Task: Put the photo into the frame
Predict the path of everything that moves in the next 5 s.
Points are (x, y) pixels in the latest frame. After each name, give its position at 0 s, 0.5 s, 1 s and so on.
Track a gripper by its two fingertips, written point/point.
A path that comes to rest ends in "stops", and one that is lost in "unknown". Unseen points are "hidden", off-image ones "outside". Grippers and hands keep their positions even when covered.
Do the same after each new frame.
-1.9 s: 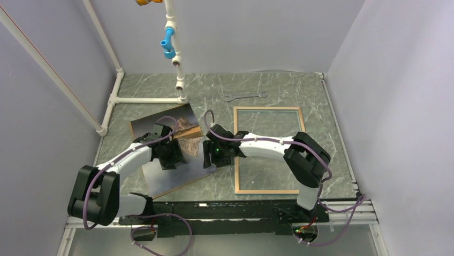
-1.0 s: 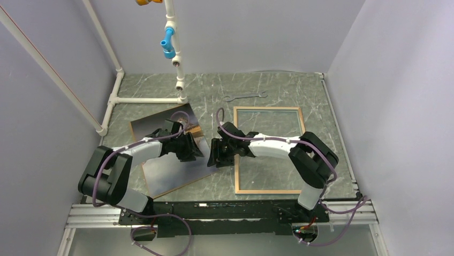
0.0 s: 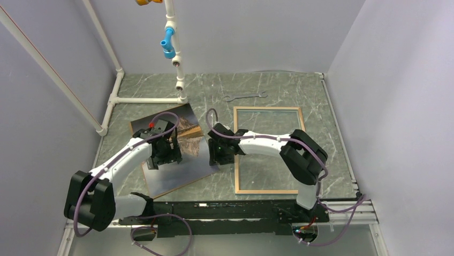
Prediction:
robot's left gripper: (158, 168)/(177, 162) (156, 159)/(176, 153) (159, 161)/(178, 155) (167, 172)/(180, 168) (186, 168)/(193, 166) (194, 166)/(200, 163) (181, 160)/(195, 157) (175, 162)/(189, 158) (176, 164)/(189, 160) (182, 164)/(193, 161) (182, 164)/(193, 161)
robot's right gripper: (211, 164)/(220, 163) (215, 163)/(215, 163) (223, 156)/(223, 156) (208, 162)/(220, 160) (208, 163)/(218, 162) (213, 163)/(214, 163) (218, 159)/(218, 159) (223, 152)/(223, 152) (217, 153)/(229, 152) (211, 160)/(222, 161) (211, 161)/(217, 163)

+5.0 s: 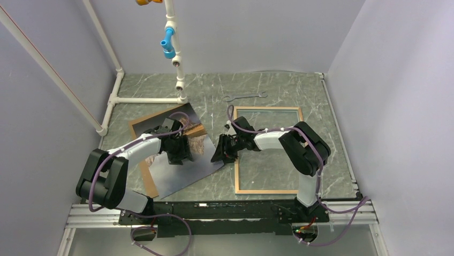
landscape photo: (177, 146) (199, 133) (237, 108) (280, 100) (278, 123) (266, 133) (255, 142) (251, 146) (256, 146) (261, 146) (263, 146)
robot's left gripper: (182, 164)/(193, 161) (178, 162)/(193, 158) (174, 150)/(192, 146) (176, 154)/(194, 149) (178, 154)/(196, 149) (187, 158)/(203, 151) (204, 160)/(216, 155) (218, 158)/(229, 154) (227, 157)/(236, 154) (231, 155)/(238, 153) (223, 158)/(232, 156)
robot's right gripper: (211, 161)/(216, 163) (216, 156)/(216, 156) (258, 116)/(259, 116) (287, 109)/(287, 109) (249, 144)/(249, 144) (217, 161)/(232, 156) (231, 153)/(249, 152) (240, 160)/(257, 161) (241, 158)/(258, 160) (245, 152)/(262, 156) (246, 154)/(262, 158)

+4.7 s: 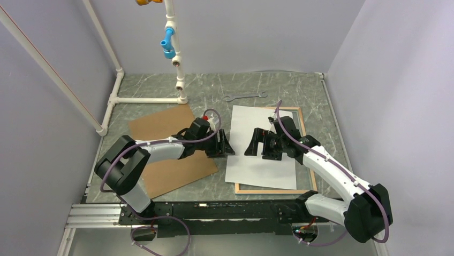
landscape photo: (262, 146) (263, 146) (265, 146) (265, 146) (267, 146) (269, 147) (273, 148) (275, 148) stops
robot's left gripper: (225, 155)/(234, 153) (227, 158)/(232, 157) (234, 156)/(234, 156) (226, 160)/(233, 158) (235, 159)/(236, 159) (238, 160)/(238, 160) (243, 156)/(243, 156) (252, 160)/(252, 160) stops
robot's right gripper: (246, 153)/(262, 156) (246, 154)/(262, 158) (246, 151)/(262, 155) (246, 149)/(262, 152) (246, 148)/(263, 152) (247, 148)/(263, 152) (250, 145)/(266, 149) (255, 140)/(272, 145) stops

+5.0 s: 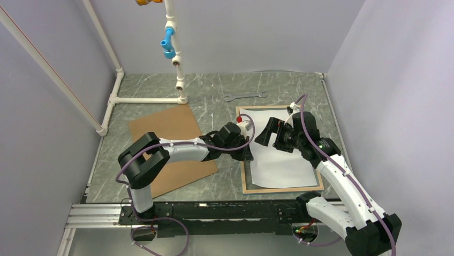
brown backing board: (172, 149) (172, 149) (172, 149) (172, 149) (172, 149) (172, 149) (172, 149) (172, 149) (172, 149) (172, 149) (183, 146)
robot's left gripper: (253, 158)/(253, 158) (256, 159)/(256, 159) (258, 158)/(258, 158) (245, 152)/(260, 158) (218, 145)/(238, 152) (184, 140)/(204, 140) (159, 154)/(177, 147) (142, 172)/(160, 159) (143, 176)/(160, 164) (145, 177)/(162, 166) (155, 168)/(172, 159)
robot's right gripper: (256, 139)/(273, 144) (257, 139)/(274, 144) (259, 137)/(276, 142) (259, 138)/(276, 142) (246, 136)/(261, 139) (245, 148)/(260, 151) (224, 150)/(240, 150) (209, 156)/(226, 155) (202, 159)/(218, 158) (197, 160)/(213, 161) (206, 166)/(222, 167)

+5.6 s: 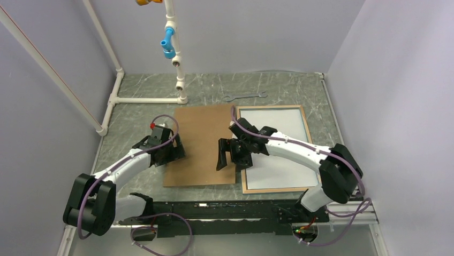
brown backing board: (202, 144) (218, 145) (223, 145) (222, 145) (220, 142) (225, 131) (239, 112) (251, 114) (263, 120) (257, 123) (248, 124)
robot's left gripper: (169, 162)/(186, 156) (185, 164)/(202, 158) (192, 169)/(209, 164) (192, 169)/(209, 164) (191, 170)/(208, 164) (193, 169)/(209, 164) (193, 158)/(209, 153) (194, 155)/(209, 150) (195, 158)/(211, 153) (199, 153)/(214, 148) (208, 143)/(218, 139)
robot's right gripper: (216, 169)/(234, 170) (235, 170)/(254, 170) (248, 150)/(265, 155) (247, 144)/(261, 151) (246, 139)/(251, 143) (238, 144)/(241, 145) (251, 128)/(251, 128) (279, 115)/(280, 115) (278, 133)/(278, 133) (255, 134)/(266, 132) (237, 135)/(258, 133)

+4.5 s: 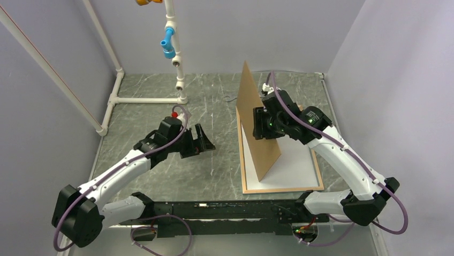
brown backing board: (257, 123) (248, 124) (233, 140) (235, 142) (237, 144) (219, 148) (218, 149) (215, 151) (226, 153) stops
robot's left gripper: (199, 152)/(214, 147) (208, 143)/(218, 139) (212, 143)/(220, 140) (211, 145)/(216, 143) (209, 154)/(209, 154) (184, 159)/(189, 157) (176, 167)/(190, 159) (183, 166)/(195, 158) (191, 163)/(202, 156) stops
robot's right gripper: (254, 134)/(267, 132) (237, 135)/(258, 133) (230, 136)/(249, 133) (233, 137)/(252, 135) (241, 140)/(258, 140) (247, 143)/(264, 145) (243, 143)/(260, 145) (235, 149)/(250, 150) (243, 160)/(261, 159) (253, 153)/(270, 155) (245, 148)/(256, 152)

